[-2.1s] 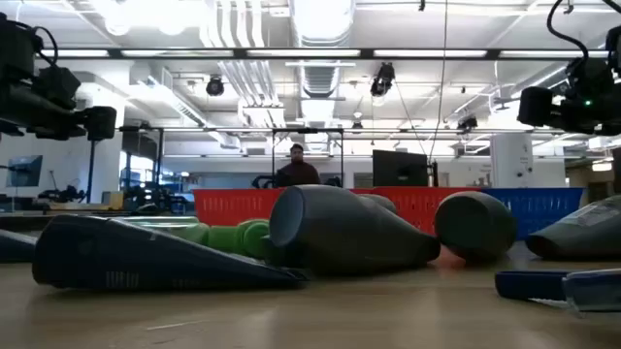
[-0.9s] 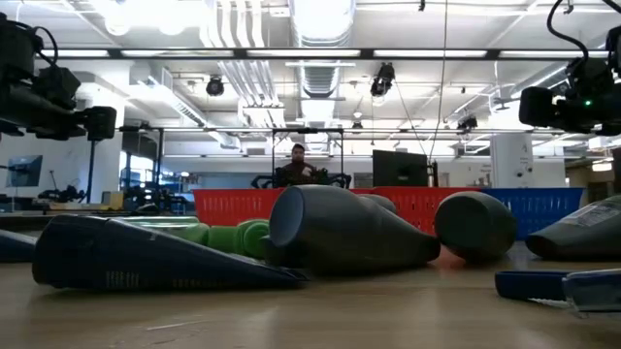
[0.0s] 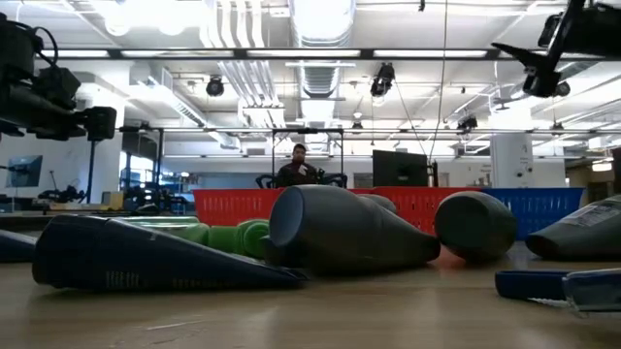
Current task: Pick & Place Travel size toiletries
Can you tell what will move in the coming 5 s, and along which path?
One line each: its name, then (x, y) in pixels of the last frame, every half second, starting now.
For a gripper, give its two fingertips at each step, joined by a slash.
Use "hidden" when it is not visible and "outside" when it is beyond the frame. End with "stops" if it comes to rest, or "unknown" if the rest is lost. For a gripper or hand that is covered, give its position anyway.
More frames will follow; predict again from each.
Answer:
small blue razor: hidden hidden hidden hidden hidden hidden hidden hidden (582, 118) (481, 138) (419, 171)
robot's right gripper: outside/(493, 44) (539, 52)/(588, 94) outside outside outside outside outside outside outside (447, 126)/(451, 129) (405, 177)/(409, 180)

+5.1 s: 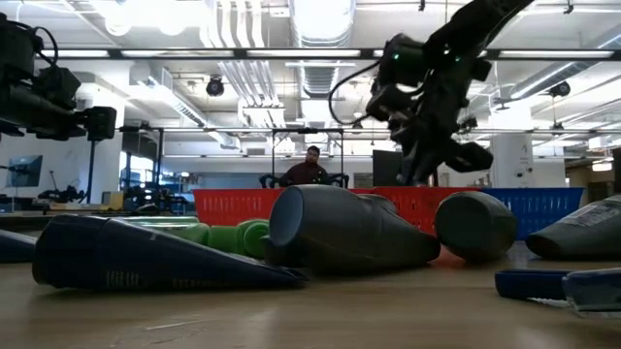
green bottle: (157, 231) (157, 231) (157, 231) (157, 231) (157, 231) (157, 231) (157, 231) (157, 231) (157, 231) (200, 174) (243, 118)
robot's left gripper: (82, 135)/(109, 138) (83, 135)/(110, 137) (82, 135)/(109, 137) (87, 128)/(115, 121) (100, 123)/(123, 111) (145, 112)/(163, 96) (175, 127)/(182, 120) (161, 164)/(162, 153) (149, 215)/(137, 205) (143, 250)/(145, 251) (241, 126)/(252, 114)
robot's right gripper: (404, 187)/(409, 189) (395, 169)/(412, 179) (434, 128)/(461, 151) (443, 130)/(473, 153) (446, 133)/(471, 152) (446, 132)/(473, 154) (449, 136)/(477, 157) (463, 134)/(484, 156) (487, 146)/(502, 165) (485, 149)/(498, 165) (479, 120)/(501, 136)

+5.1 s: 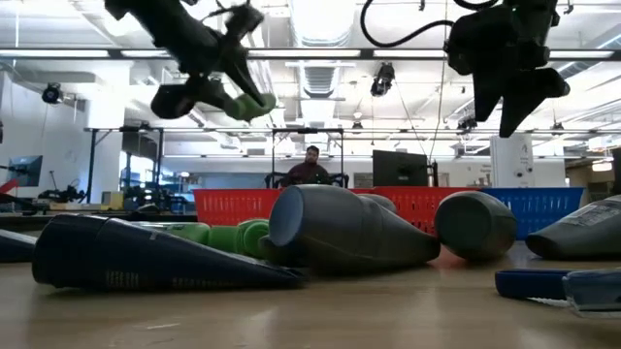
green bottle: (184, 240) (184, 240) (184, 240) (185, 240) (186, 240) (188, 239) (191, 235) (229, 140) (245, 161) (234, 226) (234, 226)
robot's left gripper: (250, 121)/(261, 110) (250, 197)/(273, 184) (245, 106)/(243, 73) (204, 185)/(177, 168) (171, 221)/(116, 214) (168, 255)/(116, 268) (166, 253)/(138, 260) (219, 127)/(237, 115) (242, 174)/(263, 166) (263, 144)/(278, 127) (290, 152)/(243, 160)
robot's right gripper: (480, 124)/(503, 139) (480, 137)/(507, 150) (484, 137)/(506, 150) (490, 139)/(510, 153) (497, 144)/(514, 156) (498, 147)/(515, 158) (503, 151)/(517, 160) (500, 150)/(515, 159) (494, 150)/(514, 159) (495, 150)/(514, 159) (509, 152)/(527, 160)

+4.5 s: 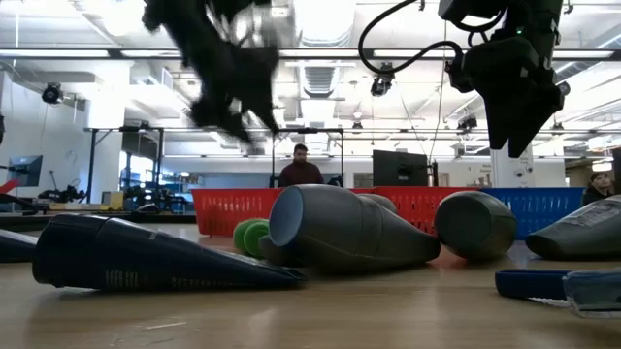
green bottle: (262, 238) (262, 238) (264, 238) (260, 178) (256, 154) (252, 187) (248, 206) stops
dark blue tube: (14, 246) (14, 246) (14, 246) (14, 246) (14, 246) (14, 246) (14, 246) (14, 246) (14, 246) (91, 211) (188, 168)
robot's left gripper: (263, 144)/(278, 127) (290, 152)/(243, 160) (288, 221)/(235, 232) (253, 226)/(229, 229) (248, 139)/(264, 132) (234, 187)/(258, 179) (238, 149)/(248, 127) outside outside outside (8, 213)/(2, 210)
robot's right gripper: (495, 150)/(514, 159) (509, 152)/(527, 160) (517, 152)/(537, 159) (517, 152)/(535, 158) (514, 153)/(533, 158) (514, 153)/(532, 158) (514, 153)/(533, 158) (515, 153)/(532, 158) (513, 153)/(530, 158) (515, 155)/(532, 159) (516, 139)/(533, 147)

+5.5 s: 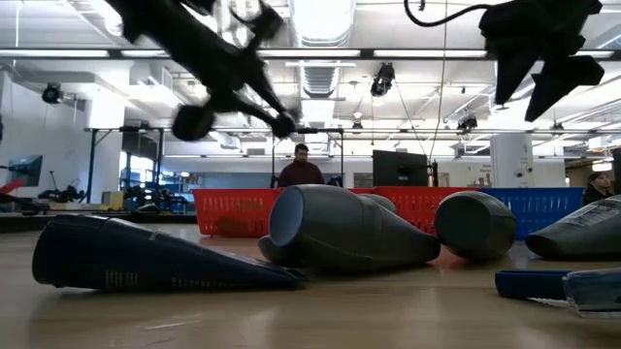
dark blue tube: (153, 258) (153, 258) (153, 258) (153, 258) (153, 258) (160, 256) (219, 147) (299, 134) hidden hidden hidden
robot's left gripper: (284, 125)/(289, 119) (308, 166)/(322, 157) (280, 103)/(282, 68) (160, 143)/(105, 67) (125, 255)/(49, 243) (121, 271)/(86, 285) (166, 151)/(161, 141) (300, 141)/(313, 128) (324, 191)/(340, 177) (319, 171)/(347, 146) (273, 94)/(293, 63)
robot's right gripper: (500, 106)/(529, 123) (497, 112)/(529, 128) (503, 118)/(530, 132) (508, 122)/(532, 135) (515, 126)/(537, 137) (539, 150)/(560, 156) (585, 71)/(560, 120) outside/(586, 136) outside/(591, 151) outside/(580, 187) outside/(577, 232)

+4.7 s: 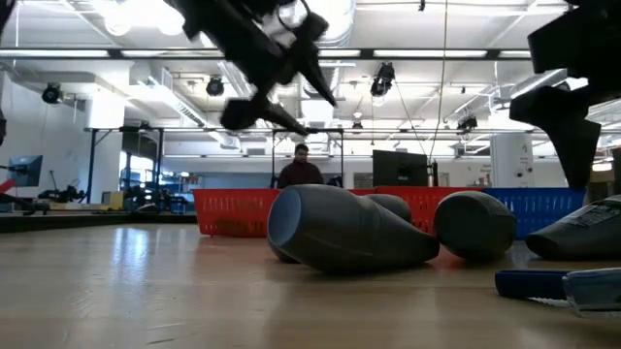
grey bottle with label: (588, 231) (586, 227) (576, 194) (564, 127) (549, 166) hidden hidden hidden hidden hidden hidden
blue-handled razor: (555, 286) (555, 286) (555, 286) (555, 286) (555, 286) (555, 286) (555, 286) (555, 286) (555, 286) (557, 285) (564, 181)
robot's left gripper: (306, 133)/(332, 104) (254, 82)/(273, 49) (228, 78)/(241, 48) (234, 83)/(246, 61) (236, 86)/(248, 66) (236, 86)/(247, 64) (218, 110)/(225, 88) (189, 100)/(182, 74) (153, 90)/(140, 58) (152, 86)/(139, 51) (156, 83)/(142, 49)
robot's right gripper: outside/(579, 195) outside/(583, 250) outside/(586, 203) (553, 136)/(582, 147) (520, 167)/(559, 182) (503, 120)/(540, 150) outside outside outside outside outside

